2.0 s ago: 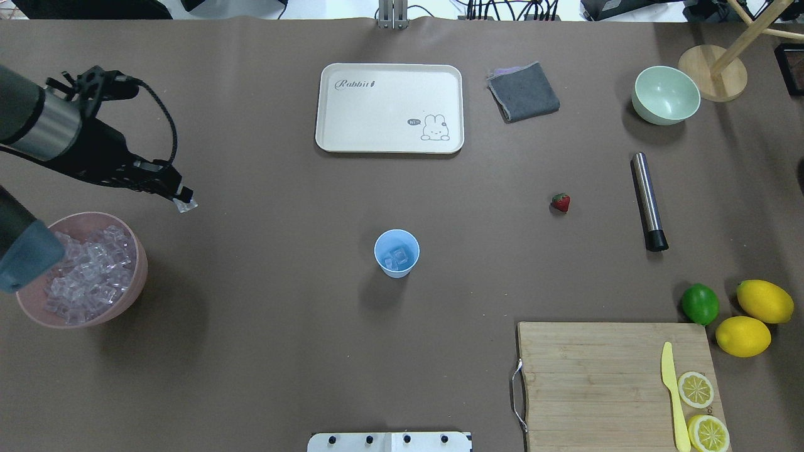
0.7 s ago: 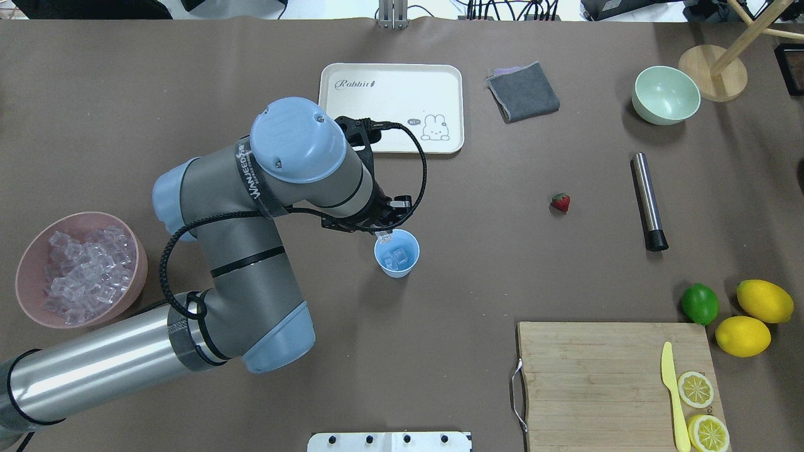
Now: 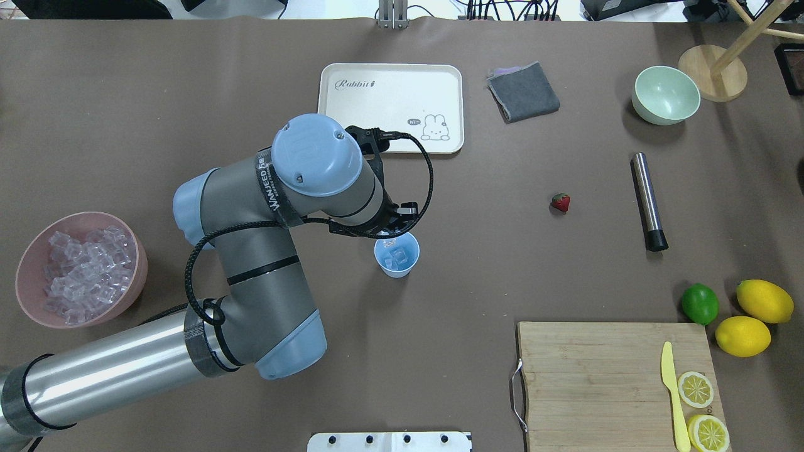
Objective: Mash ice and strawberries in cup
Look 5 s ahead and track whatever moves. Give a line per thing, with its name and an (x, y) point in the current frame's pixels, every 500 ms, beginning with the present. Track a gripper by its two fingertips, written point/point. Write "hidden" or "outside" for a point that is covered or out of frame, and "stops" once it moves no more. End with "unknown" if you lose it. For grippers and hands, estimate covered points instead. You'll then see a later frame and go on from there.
robot's left gripper: (380, 233)/(392, 232) (360, 234)/(408, 230) (287, 221)/(337, 216) (140, 184)/(190, 181) outside/(32, 140) outside outside outside outside outside outside

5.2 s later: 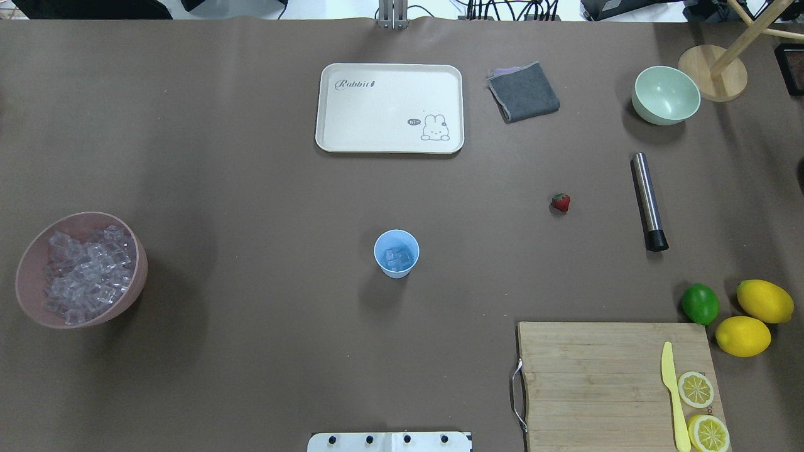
robot's right gripper: outside outside outside outside outside outside (715, 153)/(770, 156) (637, 166)/(688, 164) (598, 168)/(646, 165) (562, 182)/(608, 180) (550, 192)/(594, 190)

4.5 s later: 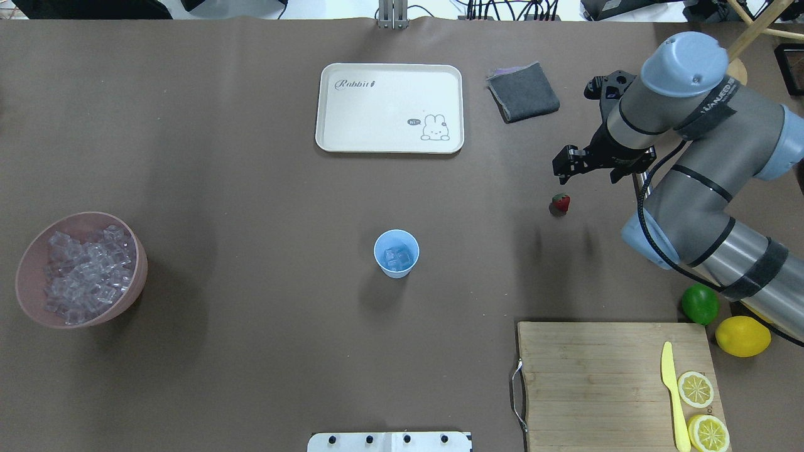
red strawberry: (562, 202) (562, 202) (562, 202) (554, 197) (544, 191) (534, 184) (509, 196) (468, 213) (427, 231) (408, 238) (404, 241)
robot's right gripper: (563, 181)/(610, 179) (550, 191)/(595, 190) (543, 198)/(585, 196) (546, 202)/(572, 201) (543, 197)/(559, 197) (525, 183)/(542, 184) (495, 194)/(513, 197) (435, 222)/(455, 226) (407, 236)/(427, 239) (398, 234)/(417, 237) (394, 236)/(413, 239)

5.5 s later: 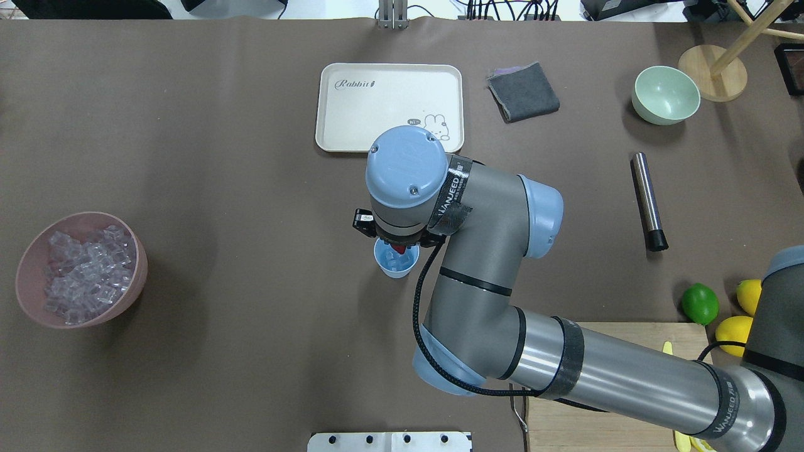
red strawberry: (400, 245) (394, 254) stops
robot's right gripper: (389, 240)/(407, 243) (376, 239)/(419, 246) (415, 223)/(466, 233) (499, 180)/(550, 184) (572, 138)/(622, 137) (615, 133)/(660, 129) (626, 147)/(669, 142) (622, 165)/(662, 159) (626, 173)/(660, 168) (627, 174)/(654, 171) (629, 175)/(642, 173)

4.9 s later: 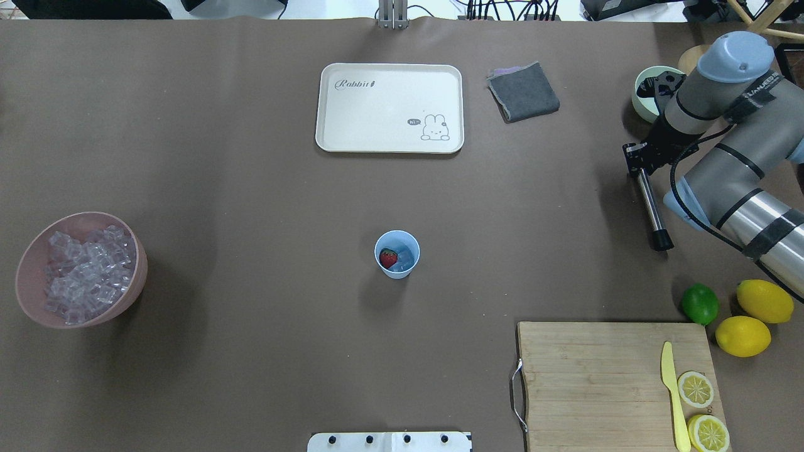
steel muddler with black tip: (649, 201) (640, 199) (636, 175) (632, 156) (589, 149) (526, 143) (464, 138) (423, 157) (413, 164) (412, 164) (405, 167)
robot's right gripper: (631, 175)/(643, 173) (625, 173)/(638, 172) (619, 142)/(632, 141) (615, 120)/(629, 119) (588, 101)/(601, 100) (507, 113)/(519, 112) (456, 101)/(469, 100) (423, 116)/(437, 115) (404, 135)/(419, 133) (404, 132)/(421, 127) (395, 135)/(411, 129)

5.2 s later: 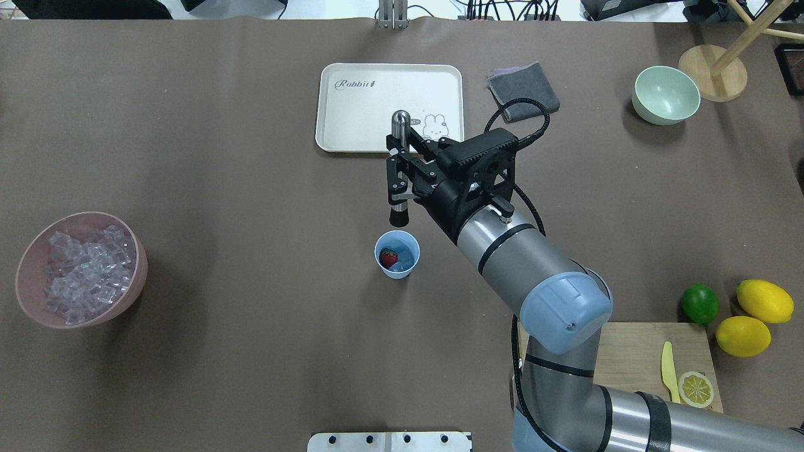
steel muddler with black tip: (400, 169) (395, 177) (386, 184) (385, 190) (385, 196) (386, 203) (391, 210) (395, 203) (397, 184) (404, 168) (495, 187)
robot's right gripper: (389, 139)/(406, 133) (382, 148)/(398, 142) (373, 154)/(388, 148) (375, 166)/(390, 159) (378, 176)/(392, 169) (371, 166)/(386, 159) (376, 174)/(391, 166) (380, 192)/(395, 185) (375, 178)/(390, 171) (389, 135)/(404, 128) (481, 142)/(494, 138)

